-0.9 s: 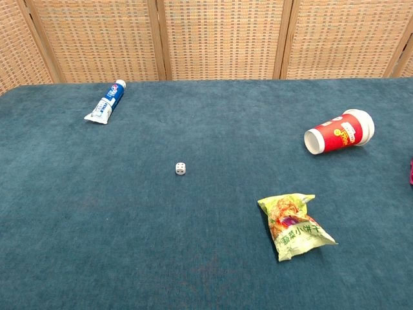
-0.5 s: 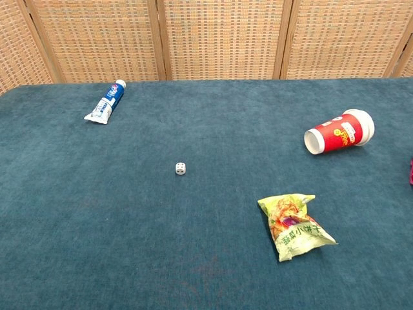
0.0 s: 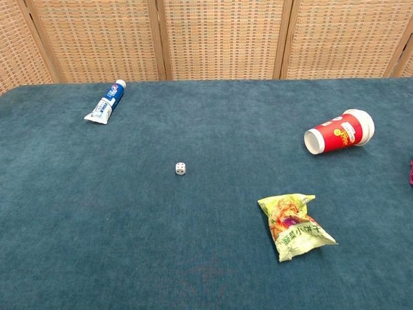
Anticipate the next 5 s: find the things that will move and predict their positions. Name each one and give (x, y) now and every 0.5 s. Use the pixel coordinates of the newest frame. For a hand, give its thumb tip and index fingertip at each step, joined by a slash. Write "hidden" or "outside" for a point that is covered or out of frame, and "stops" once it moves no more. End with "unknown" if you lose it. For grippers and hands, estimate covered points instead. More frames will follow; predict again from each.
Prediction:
small white die: (181, 169) (181, 169) (181, 169) (181, 169) (181, 169) (181, 169) (181, 169) (182, 161) (150, 105) (150, 138) (152, 145)
five-fingered robot hand: outside (44, 132)/(62, 81) (105, 144)/(118, 108) (154, 162)/(161, 137) (170, 170)/(176, 152) (176, 171)/(181, 157) (179, 174)/(181, 163) (180, 167)/(181, 156) (148, 111)/(150, 100) (135, 109)/(146, 81) (137, 116)/(154, 68)

